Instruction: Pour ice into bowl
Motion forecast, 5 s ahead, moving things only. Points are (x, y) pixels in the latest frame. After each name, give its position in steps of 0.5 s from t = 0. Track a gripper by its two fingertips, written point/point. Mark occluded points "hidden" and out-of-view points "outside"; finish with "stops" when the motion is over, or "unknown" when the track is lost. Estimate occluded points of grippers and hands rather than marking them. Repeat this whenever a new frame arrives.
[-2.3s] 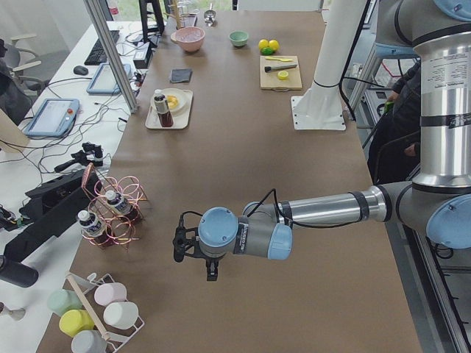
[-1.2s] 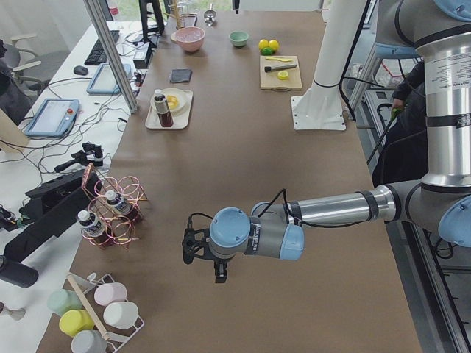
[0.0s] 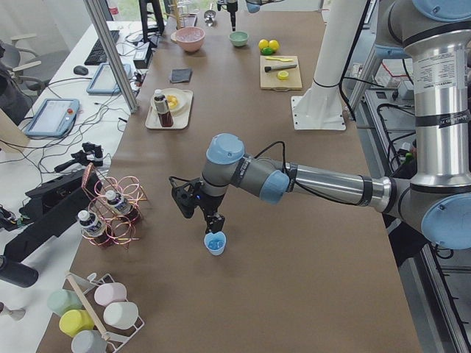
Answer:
green bowl: (238, 39) (238, 39) (238, 39) (238, 39) (235, 40) (232, 40) (224, 42) (215, 49) (210, 60) (217, 81) (225, 101)
robot's left gripper: (207, 232)/(194, 209) (210, 229)/(192, 213) (218, 236)/(197, 225) (222, 232)/(199, 224) (223, 231)/(201, 226) (223, 229)/(201, 225) (228, 234)/(206, 232) (231, 242)/(210, 241) (233, 249)/(211, 249) (234, 254)/(213, 254) (232, 257)/(215, 258)
robot's right gripper: (234, 34)/(233, 27) (234, 36)/(233, 30) (235, 37)/(234, 33) (235, 37)/(235, 36) (235, 37)/(235, 37) (231, 36)/(231, 36) (225, 35)/(225, 34) (215, 39)/(215, 38) (210, 54)/(210, 53) (215, 72)/(215, 72) (225, 93)/(226, 92)

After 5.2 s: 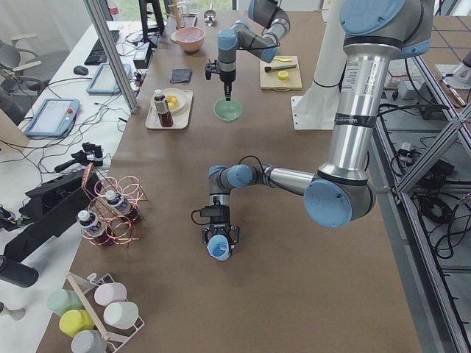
light blue cup: (219, 248) (208, 229) (197, 209) (200, 180) (206, 148) (212, 121) (216, 112) (220, 102) (222, 99) (223, 101) (223, 103)
green bowl: (228, 110) (231, 118) (233, 125) stops
ice cubes: (219, 249) (208, 230) (197, 211) (200, 182) (206, 150) (212, 123) (216, 114) (220, 105) (222, 101) (223, 103) (223, 104)
robot's left gripper: (230, 256)/(213, 256) (217, 247)/(201, 246) (207, 223)/(191, 222) (207, 180)/(191, 179) (212, 157)/(197, 156) (222, 130)/(208, 127) (232, 110)/(219, 107) (231, 105)/(218, 101) (226, 109)/(214, 104) stops
robot's right gripper: (228, 102)/(228, 102) (231, 116)/(231, 115) (233, 119)/(232, 118) (226, 112)/(226, 106) (208, 83)/(207, 76) (197, 51)/(196, 46) (199, 27)/(199, 22) (207, 14)/(207, 10) (217, 10)/(217, 4) (223, 11)/(223, 5) (226, 13)/(226, 7)

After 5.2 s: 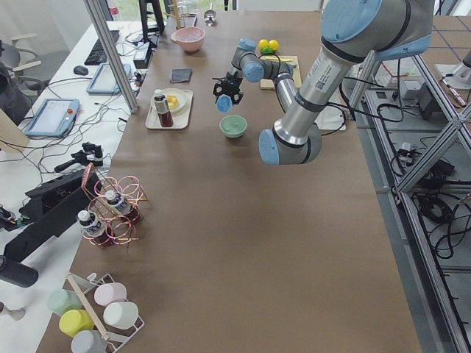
light blue cup: (224, 104) (223, 106) (222, 109) (221, 110) stops
ice cubes: (224, 105) (223, 108) (222, 110) (221, 112) (223, 112) (223, 114) (224, 116) (225, 116) (228, 120) (232, 127) (233, 128)
robot's left gripper: (229, 109)/(217, 104) (228, 109)/(216, 104) (224, 111)/(212, 107) (223, 113)/(211, 109) (224, 111)/(213, 108) (223, 112)/(213, 110) (222, 115)/(212, 113) (222, 112)/(213, 111) stops

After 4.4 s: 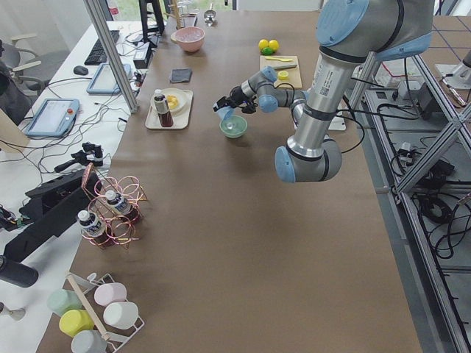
light blue cup: (224, 113) (224, 112) (223, 112) (222, 116) (221, 123) (219, 133) (217, 156) (216, 186) (215, 217) (213, 236) (212, 240)
robot's left gripper: (222, 111)/(214, 110) (221, 110)/(214, 110) (220, 109)/(213, 108) (226, 117)/(217, 114) (224, 124)/(213, 120) (220, 138)/(208, 134) (220, 164)/(206, 161) (222, 199)/(206, 196) (227, 232)/(211, 231) (223, 250)/(207, 249) (220, 254)/(204, 254)
robot's right gripper: (226, 8)/(227, 3) (226, 9)/(227, 3) (226, 9)/(226, 3) (225, 8)/(226, 3) (225, 8)/(226, 2) (222, 7)/(223, 1) (216, 12)/(218, 6) (209, 26)/(212, 19) (209, 43)/(212, 35) (213, 68)/(217, 59) (226, 93)/(227, 82)

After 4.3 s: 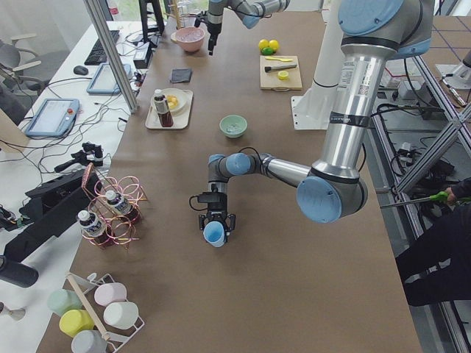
light blue cup: (214, 234) (213, 238) (211, 243) stops
green bowl: (233, 126) (233, 126) (233, 126) (233, 126) (233, 126) (232, 126) (230, 125) (227, 117) (218, 92) (209, 67) (209, 45)
ice cubes: (233, 129) (233, 129) (233, 129) (233, 129) (233, 129) hidden hidden hidden hidden (205, 60) (209, 47)
robot's left gripper: (225, 243)/(209, 242) (221, 254)/(205, 253) (220, 254)/(204, 254) (222, 252)/(201, 252) (219, 247)/(198, 246) (211, 235)/(190, 233) (200, 222)/(180, 217) (190, 219)/(172, 212) (184, 222)/(169, 211) (193, 244)/(182, 224) (201, 266)/(195, 239)
robot's right gripper: (211, 57)/(214, 48) (219, 81)/(222, 71) (233, 105)/(233, 94) (235, 119)/(235, 107) (232, 124)/(232, 113) (230, 124)/(230, 115) (231, 122)/(231, 121) (224, 116)/(224, 115) (209, 94)/(209, 93) (203, 65)/(203, 65) (207, 38)/(207, 37)

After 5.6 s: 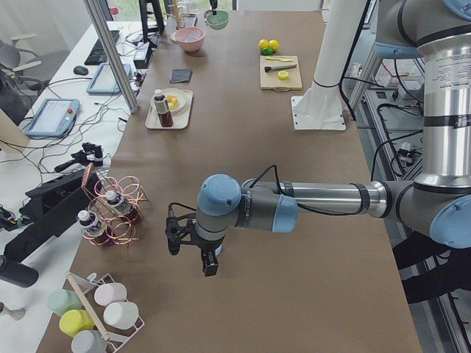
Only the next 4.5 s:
green bowl: (216, 20) (216, 18) (215, 19) (215, 26) (216, 30) (220, 33) (222, 35) stops
ice cubes: (216, 22) (216, 20) (215, 22) (215, 28) (216, 33) (220, 36) (222, 37) stops
robot's left gripper: (206, 269)/(201, 240) (202, 260)/(199, 231) (202, 254)/(198, 227) (202, 253)/(198, 226) (203, 254)/(201, 227) (204, 257)/(205, 230) stops
robot's right gripper: (215, 18)/(214, 18) (217, 13)/(217, 12) (213, 17)/(213, 17) (212, 24)/(212, 24) (214, 29)/(213, 28) (218, 32)/(218, 32) (221, 34)/(220, 34) (219, 34)/(218, 31) (212, 19)/(211, 13) (214, 5)/outside

